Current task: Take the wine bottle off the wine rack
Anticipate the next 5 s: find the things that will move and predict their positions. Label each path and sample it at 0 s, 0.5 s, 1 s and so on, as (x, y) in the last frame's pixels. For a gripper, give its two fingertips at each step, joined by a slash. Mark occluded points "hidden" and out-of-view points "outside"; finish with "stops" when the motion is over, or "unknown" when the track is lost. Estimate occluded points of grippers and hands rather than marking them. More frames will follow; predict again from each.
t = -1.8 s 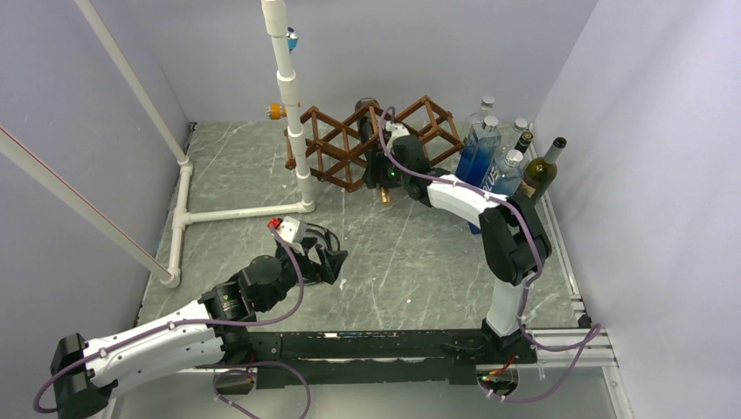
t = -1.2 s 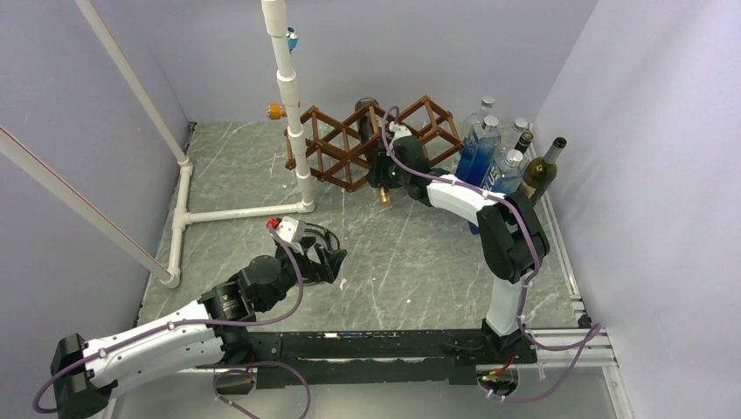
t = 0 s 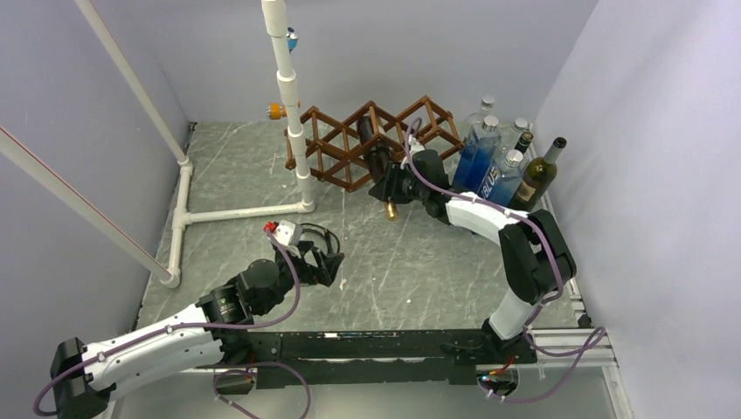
dark wine bottle with gold foil: (376, 160) (379, 166) (381, 172) (384, 178) (385, 181) (386, 183) (386, 183) (386, 184) (387, 184) stops
robot's left gripper: (313, 242)/(342, 253) (313, 243)/(343, 254) (315, 245)/(344, 256) (321, 242)/(350, 253) (330, 219)/(354, 223) (352, 202)/(358, 202) (367, 194)/(372, 194) (375, 193)/(380, 192) (380, 195)/(384, 194) stops
robot's right gripper: (371, 191)/(381, 192) (374, 200)/(384, 201) (376, 208)/(386, 209) (377, 210)/(387, 211) (378, 212)/(388, 213) (378, 214)/(388, 215) (378, 214)/(388, 215) (379, 215)/(389, 216) (381, 218)/(390, 219) (383, 221)/(393, 222) (385, 224)/(395, 226)

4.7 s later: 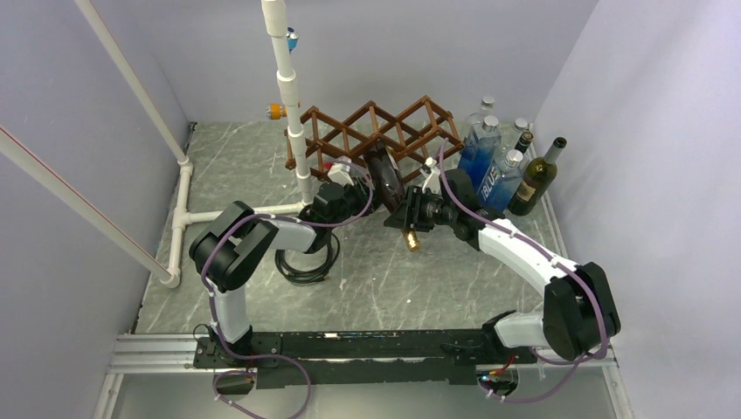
dark wine bottle with gold foil: (389, 188) (390, 190) (392, 192) (395, 195) (397, 202) (398, 211) (400, 220) (401, 227) (401, 234) (398, 239) (397, 244)
robot's left gripper: (383, 197)/(386, 196) (385, 200)/(389, 199) (386, 200)/(390, 200) (389, 205)/(393, 205) (390, 213)/(395, 213) (390, 226)/(395, 225) (390, 234)/(397, 234) (390, 245)/(399, 244) (386, 244)/(398, 245) (361, 231)/(381, 251) (347, 237)/(366, 269)
robot's right gripper: (384, 223)/(394, 224) (386, 225)/(396, 226) (388, 226)/(398, 228) (392, 231)/(403, 232) (397, 239)/(407, 239) (401, 250)/(412, 249) (404, 256)/(414, 253) (407, 261)/(417, 259) (409, 266)/(419, 263) (413, 271)/(423, 266) (422, 268)/(429, 258)

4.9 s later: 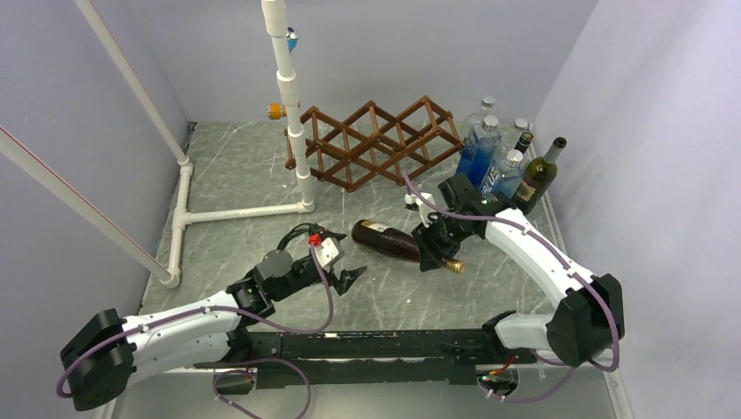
dark wine bottle with gold foil: (397, 243) (395, 247) (391, 248) (391, 248) (390, 248) (386, 248) (379, 251) (375, 253) (374, 253) (378, 253) (383, 252)
robot's left gripper: (346, 236)/(366, 267) (376, 244)/(387, 279) (402, 233)/(409, 266) (409, 234)/(413, 257) (409, 234)/(413, 256) (405, 234)/(409, 256) (399, 237)/(403, 259) (397, 239)/(401, 261) (397, 241)/(400, 263) (399, 240)/(403, 263) (408, 236)/(413, 260)
robot's right gripper: (421, 268)/(429, 259) (423, 268)/(429, 257) (420, 268)/(425, 257) (420, 267)/(425, 256) (419, 267)/(425, 255) (420, 266)/(427, 247) (437, 249)/(443, 222) (441, 267)/(444, 240) (441, 260)/(439, 245) (443, 259)/(441, 248) (449, 251)/(447, 239)

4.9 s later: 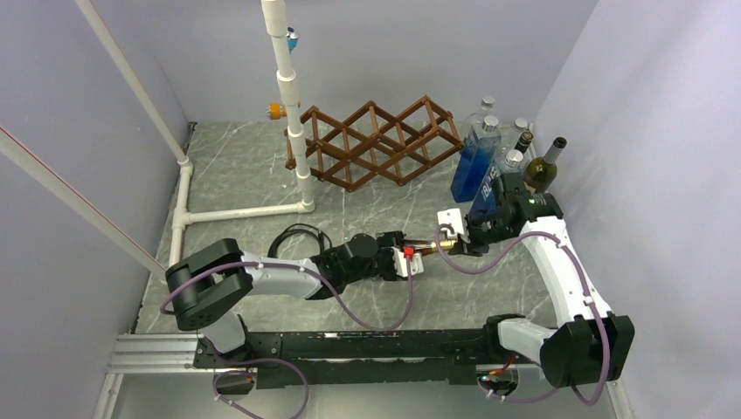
dark wine bottle with gold foil: (382, 253) (387, 249) (387, 244) (385, 245) (382, 248) (384, 252) (389, 255) (421, 255) (462, 250) (499, 243) (526, 233)
robot's left gripper: (406, 238)/(411, 261) (411, 231)/(418, 256) (409, 226)/(418, 249) (396, 223)/(407, 245) (392, 226)/(403, 248) (390, 228)/(402, 250) (385, 223)/(402, 254) (370, 226)/(387, 258) (350, 238)/(369, 267) (344, 244)/(364, 272) (343, 245)/(363, 272)
robot's right gripper: (448, 253)/(447, 241) (446, 243)/(444, 231) (428, 232)/(425, 220) (401, 226)/(398, 214) (390, 244)/(381, 215) (385, 242)/(376, 221) (382, 230)/(378, 220) (419, 227)/(420, 217) (461, 216)/(464, 208) (505, 205)/(512, 198) (540, 194)/(548, 189)

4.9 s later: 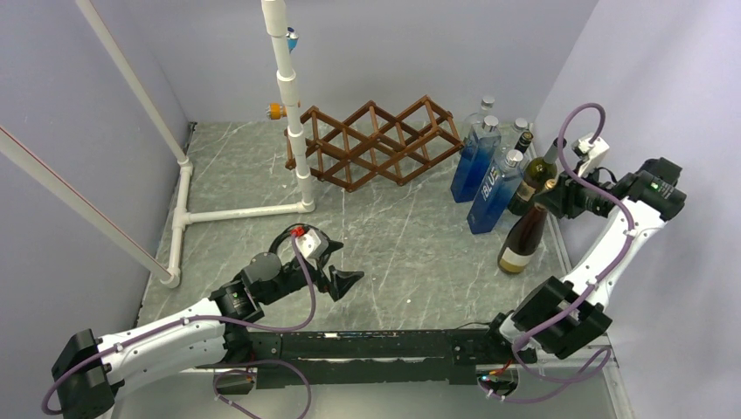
robot's left gripper: (343, 245)/(363, 272) (342, 244)/(363, 271) (342, 244)/(362, 271) (343, 244)/(363, 272) (343, 245)/(363, 272) (343, 239)/(363, 267) (323, 218)/(349, 241) (292, 216)/(322, 231) (276, 228)/(308, 239) (268, 239)/(301, 245) (266, 242)/(298, 247)
robot's right gripper: (536, 196)/(544, 191) (545, 189)/(553, 185) (546, 183)/(553, 179) (540, 189)/(548, 182) (533, 192)/(551, 177) (535, 181)/(561, 159) (481, 177)/(505, 146) (426, 221)/(440, 190) (433, 239)/(451, 209) (441, 237)/(465, 210) (446, 229)/(473, 209)

